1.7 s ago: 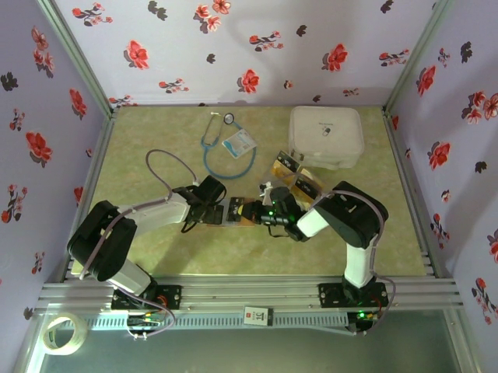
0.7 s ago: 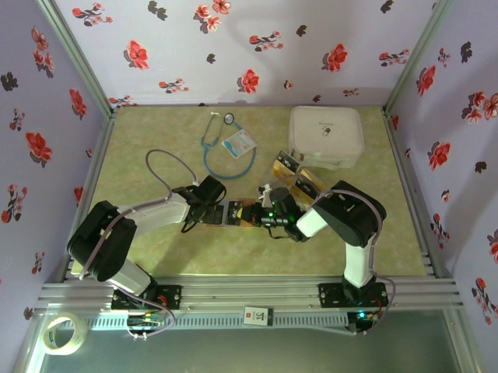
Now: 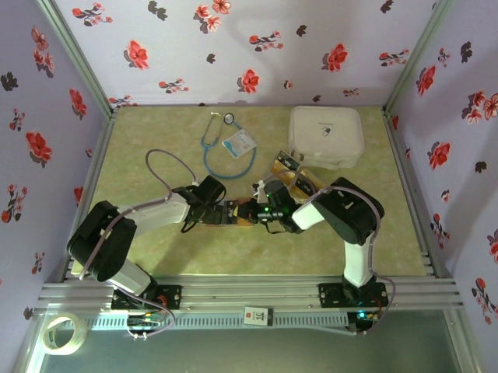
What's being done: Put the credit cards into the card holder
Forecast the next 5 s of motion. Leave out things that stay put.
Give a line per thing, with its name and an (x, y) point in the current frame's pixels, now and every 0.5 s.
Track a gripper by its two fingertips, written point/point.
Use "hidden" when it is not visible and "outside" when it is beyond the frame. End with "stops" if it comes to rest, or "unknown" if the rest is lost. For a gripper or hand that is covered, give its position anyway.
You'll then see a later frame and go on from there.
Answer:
brown leather card holder: (230, 213) (234, 213) stops
robot's left gripper: (187, 211)/(214, 214) (186, 210)/(213, 213) (179, 207)/(207, 208) (179, 209)/(207, 209) stops
robot's right gripper: (235, 214)/(235, 214) (231, 211)/(236, 212) (230, 206)/(250, 208) (247, 191)/(273, 188) (266, 182)/(272, 181) (254, 205)/(254, 205) (249, 206)/(249, 206) (241, 209)/(241, 209) (238, 211)/(238, 211) (234, 212)/(234, 212) (233, 209)/(233, 209)

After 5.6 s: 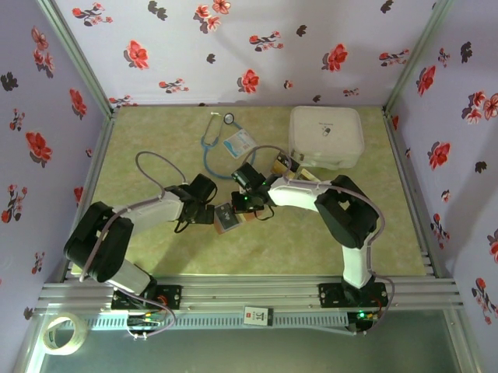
robot's left gripper: (178, 214)/(205, 215) (178, 214)/(205, 215) (178, 214)/(205, 215) (178, 214)/(205, 215) (168, 205)/(196, 203) (170, 204)/(198, 202) (175, 205)/(202, 203) (186, 207)/(212, 204) (194, 213)/(217, 208) (197, 211)/(220, 205) (200, 212)/(223, 207)
robot's right gripper: (237, 208)/(237, 208) (235, 208)/(235, 208) (231, 210)/(231, 210) (230, 211)/(231, 210) (232, 194)/(243, 193) (254, 196)/(265, 196) (260, 201)/(260, 201) (258, 209)/(263, 209) (261, 206)/(266, 206) (263, 207)/(266, 208) (265, 208)/(265, 208)

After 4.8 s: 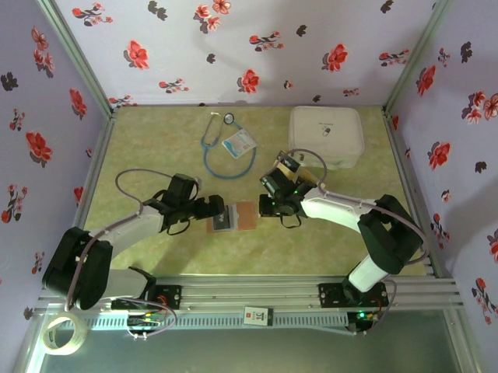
robot's left gripper: (198, 211)/(221, 205) (204, 214)/(226, 209) (205, 214)/(228, 209) (206, 212)/(229, 207) (218, 204)/(240, 200) (232, 205)/(254, 201) (234, 209)/(256, 204) (230, 210)/(254, 206) (216, 189)/(240, 183) (189, 191)/(214, 183) (187, 194)/(213, 187)
robot's right gripper: (264, 208)/(267, 208) (264, 208)/(264, 208) (264, 209)/(264, 209) (263, 209)/(263, 209) (263, 210)/(263, 210) (263, 210)/(263, 210) (268, 205)/(274, 206) (271, 205)/(278, 206) (253, 208)/(257, 208) (226, 214)/(226, 214) (237, 218)/(237, 218)

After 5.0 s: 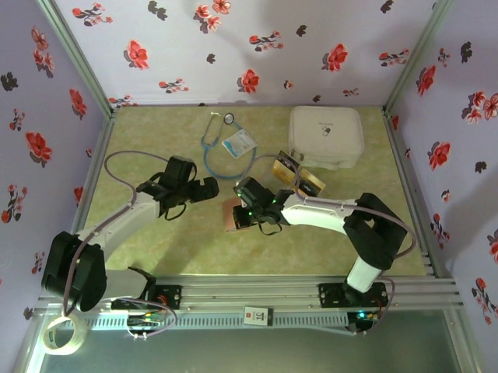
robot's left gripper: (187, 194)/(213, 187) (193, 200)/(218, 196) (204, 205)/(229, 204) (204, 207)/(229, 206) stops
robot's right gripper: (238, 218)/(238, 218) (240, 221)/(240, 221) (240, 220)/(240, 220) (240, 220)/(240, 220) (249, 205)/(258, 205) (255, 206)/(263, 205) (255, 207)/(261, 206) (257, 207)/(258, 207) (254, 206)/(255, 206) (255, 206)/(255, 206) (247, 206)/(247, 206)

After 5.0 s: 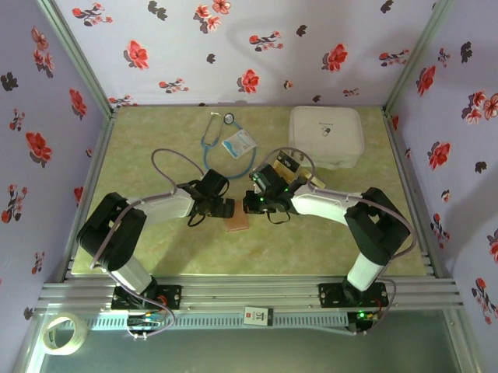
robot's right gripper: (246, 206)/(246, 206) (240, 208)/(240, 208) (239, 210)/(239, 210) (239, 210)/(239, 210) (239, 210)/(239, 210) (237, 213)/(237, 213) (236, 213)/(236, 213) stops

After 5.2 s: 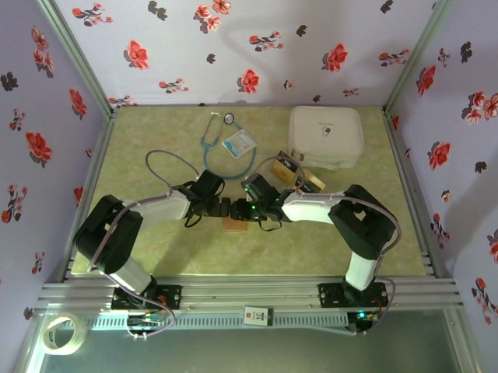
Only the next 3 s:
robot's left gripper: (198, 205)/(224, 207) (194, 195)/(221, 196) (177, 175)/(205, 174) (141, 148)/(171, 145) (127, 166)/(156, 163) (137, 179)/(164, 177) (137, 175)/(164, 173)
robot's right gripper: (234, 213)/(241, 214) (243, 197)/(267, 198) (294, 181)/(322, 187) (361, 162)/(387, 180) (369, 182)/(393, 198) (347, 180)/(373, 190) (339, 168)/(365, 175)

